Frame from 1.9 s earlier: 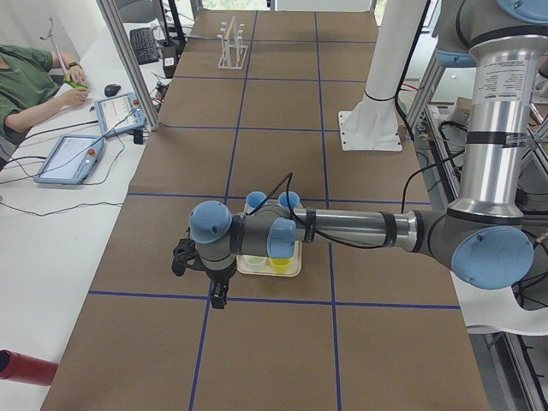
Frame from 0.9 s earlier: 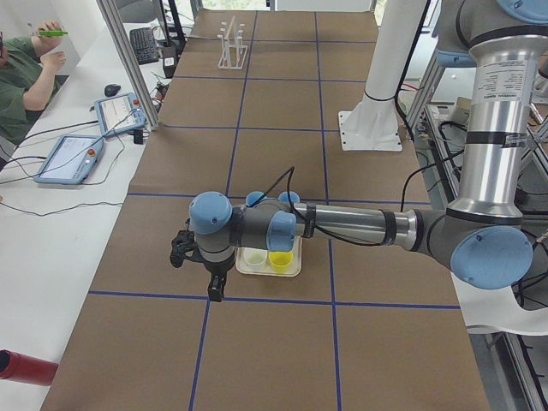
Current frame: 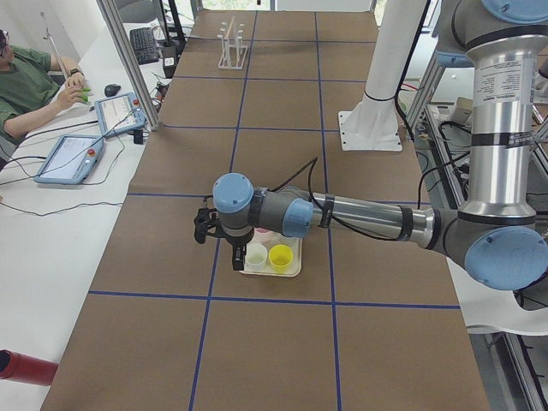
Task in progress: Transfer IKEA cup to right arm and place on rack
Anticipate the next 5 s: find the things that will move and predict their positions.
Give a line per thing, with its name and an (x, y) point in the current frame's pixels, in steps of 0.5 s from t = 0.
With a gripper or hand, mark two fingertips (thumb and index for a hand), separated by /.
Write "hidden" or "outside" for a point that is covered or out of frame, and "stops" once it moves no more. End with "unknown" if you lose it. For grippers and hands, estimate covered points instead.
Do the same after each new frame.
yellow cup: (281, 259) (281, 259) (281, 259) (281, 259) (281, 259) (281, 259) (281, 259) (282, 259) (282, 258) (274, 248) (258, 228)
hand on the left: (80, 86)/(87, 91) (80, 94)/(86, 98) (82, 101)/(86, 104) (87, 104)/(92, 107) (87, 105)/(93, 108) (84, 103)/(90, 107) (83, 103)/(88, 107) (83, 103)/(88, 107) (83, 103)/(88, 108) (81, 102)/(86, 107) (78, 100)/(83, 105)
robot's left gripper: (240, 264)/(243, 235) (279, 276)/(278, 248) (276, 280)/(275, 252) (276, 277)/(277, 251) (280, 279)/(280, 253) (281, 279)/(282, 257) (284, 276)/(285, 258) (284, 266)/(284, 264) (284, 267)/(284, 266) (281, 260)/(281, 259) (245, 222)/(245, 221)
robot's right gripper: (259, 6)/outside (257, 7)/(257, 1) (256, 6)/(256, 1) (256, 7)/(256, 2) (256, 7)/(256, 2) (250, 5)/(250, 1) (244, 8)/(243, 4) (241, 14)/(240, 10) (239, 22)/(237, 18) (237, 34)/(235, 28) (233, 40)/(232, 34)

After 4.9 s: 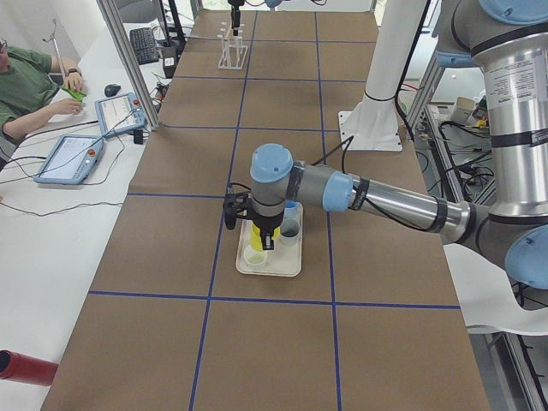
yellow cup: (264, 236) (239, 199) (215, 162) (212, 129) (220, 99) (226, 71) (229, 58) (232, 46) (236, 47) stops
robot's left gripper: (254, 232)/(254, 231) (222, 190)/(221, 189) (215, 160)/(215, 160) (215, 136)/(215, 135) (221, 109)/(221, 109) (236, 77)/(235, 77) (241, 59)/(241, 58) (238, 56)/(238, 55) (242, 55)/(242, 55) stops
robot's right gripper: (235, 38)/(233, 32) (228, 45)/(228, 40) (219, 50)/(223, 48) (215, 50)/(221, 55) (216, 42)/(224, 54) (218, 34)/(227, 52) (222, 31)/(230, 50) (224, 34)/(233, 53) stops

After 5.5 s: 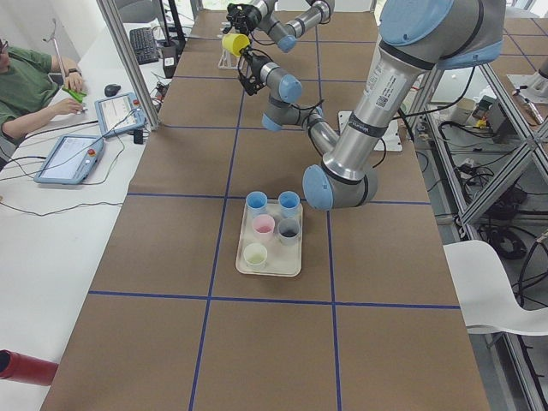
yellow cup: (235, 44) (235, 44) (234, 44) (232, 43) (224, 35) (215, 28) (211, 18) (210, 6) (211, 5) stops
robot's left gripper: (242, 52)/(242, 51) (240, 51)/(240, 50) (240, 51)/(239, 51) (240, 58)/(235, 49) (243, 64)/(234, 46) (242, 76)/(235, 56) (244, 85)/(240, 62) (251, 91)/(248, 66) (254, 109)/(253, 85) (255, 113)/(253, 89) (255, 114)/(253, 90)
robot's right gripper: (225, 35)/(233, 54) (225, 35)/(233, 54) (225, 37)/(232, 54) (224, 38)/(230, 52) (217, 32)/(222, 45) (206, 25)/(210, 34) (206, 13)/(209, 17) (204, 4)/outside (206, 4)/outside (208, 9)/(211, 0) (211, 11)/(214, 2)

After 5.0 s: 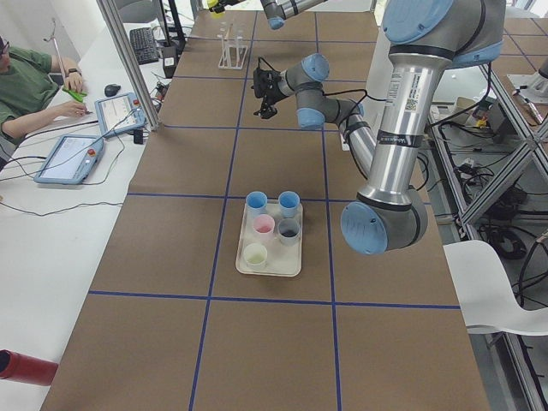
yellow cup: (215, 5) (219, 13) (220, 16) (222, 18) (222, 19) (224, 24) (225, 30) stops
robot's left gripper: (255, 114)/(253, 90) (255, 115)/(253, 91) (255, 115)/(253, 91) (254, 116)/(252, 92) (254, 118)/(252, 95) (254, 119)/(251, 95) (254, 118)/(252, 95) (253, 119)/(251, 95) (244, 148)/(242, 125) (260, 205)/(261, 181) (276, 240)/(273, 216)
robot's right gripper: (211, 11)/(214, 3) (214, 18)/(217, 9) (218, 19)/(221, 11) (218, 23)/(221, 14) (219, 25)/(221, 16) (219, 26)/(222, 15) (217, 20)/(220, 9) (209, 0)/outside outside outside/(224, 2) (227, 11)/(233, 18)

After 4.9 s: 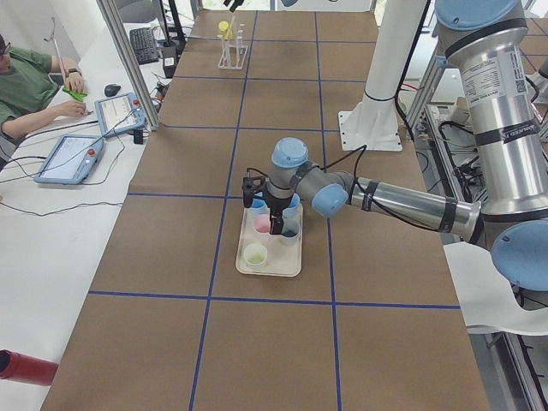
grey cup: (289, 232) (289, 232) (289, 232) (289, 232) (289, 232) (289, 232) (289, 232) (289, 232) (289, 233) (288, 230) (257, 178)
hand on the left: (81, 104)/(86, 110) (67, 89)/(72, 95) (53, 75)/(58, 80) (34, 60)/(36, 60) (14, 46)/(13, 40) (5, 42)/(1, 35) (8, 52)/(3, 47) (3, 52)/(0, 45) (3, 50)/(0, 42) (3, 49)/(0, 40) (3, 56)/(0, 47)
robot's left gripper: (274, 237)/(272, 213) (287, 239)/(282, 216) (292, 242)/(287, 220) (294, 248)/(288, 226) (297, 250)/(292, 229) (297, 251)/(293, 235) (294, 245)/(292, 235) (294, 241)/(294, 240) (291, 252)/(291, 251) (294, 239)/(294, 238) (260, 181)/(260, 180)
robot's right gripper: (226, 9)/(232, 15) (231, 17)/(237, 27) (233, 21)/(240, 32) (233, 23)/(240, 34) (234, 25)/(240, 36) (235, 28)/(241, 38) (235, 28)/(241, 38) (235, 28)/(241, 38) (235, 28)/(241, 39) (237, 30)/(242, 40) (240, 33)/(246, 44)

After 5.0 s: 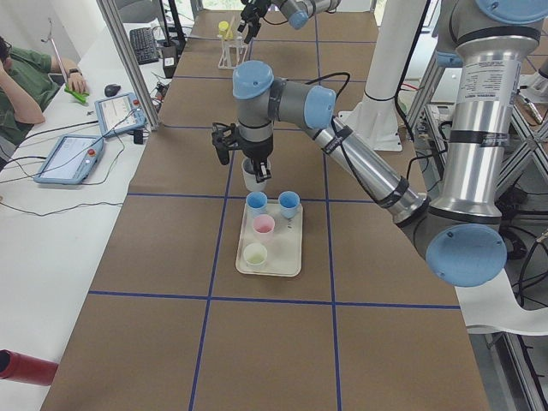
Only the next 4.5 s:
grey cup: (254, 175) (231, 137) (217, 126) (210, 116) (215, 104) (230, 88) (239, 78) (244, 74) (248, 70) (251, 68)
robot's left gripper: (258, 177)/(258, 176) (236, 139)/(236, 139) (220, 137)/(220, 136) (213, 124)/(213, 124) (219, 114)/(219, 114) (236, 95)/(236, 95) (250, 85)/(249, 84) (253, 78)/(253, 77) (255, 78)/(255, 78) (259, 76)/(259, 75)
robot's right gripper: (240, 33)/(246, 44) (245, 43)/(252, 55) (254, 51)/(261, 67) (255, 51)/(262, 68) (254, 48)/(261, 66) (253, 45)/(260, 64) (250, 44)/(258, 64) (247, 51)/(255, 70) stops

